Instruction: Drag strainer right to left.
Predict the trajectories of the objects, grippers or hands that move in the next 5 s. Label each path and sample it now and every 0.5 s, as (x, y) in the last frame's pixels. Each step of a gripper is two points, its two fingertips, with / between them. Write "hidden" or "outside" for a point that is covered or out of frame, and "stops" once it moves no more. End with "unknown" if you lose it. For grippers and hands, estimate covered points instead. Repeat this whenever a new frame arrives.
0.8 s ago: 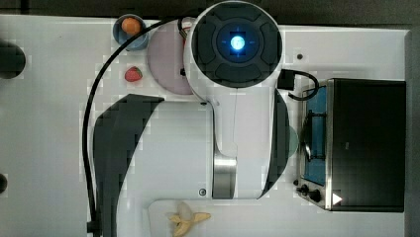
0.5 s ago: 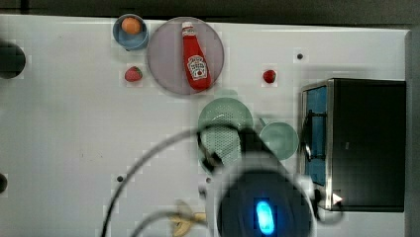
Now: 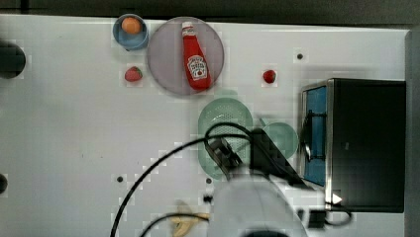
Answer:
green oval strainer: (225, 138) (225, 138) (224, 138) (223, 138) (220, 137) (205, 137) (186, 137) (165, 139) (145, 139) (125, 139) (108, 137)
gripper: (252, 188)/(224, 151) (231, 170)/(216, 140) (218, 153)/(212, 125) (207, 152)/(203, 126) (201, 152)/(199, 127) (187, 152)/(184, 127) (166, 154)/(164, 127) (148, 153)/(147, 128) (128, 156)/(127, 130) (108, 153)/(108, 127) (90, 148)/(91, 122)

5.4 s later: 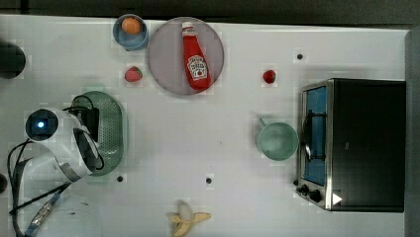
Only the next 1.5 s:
green oval strainer: (98, 133) (90, 136) (88, 137) (86, 139)
gripper: (86, 149)/(88, 122) (73, 152)/(74, 125) (71, 158)/(71, 131) (91, 154)/(85, 123)

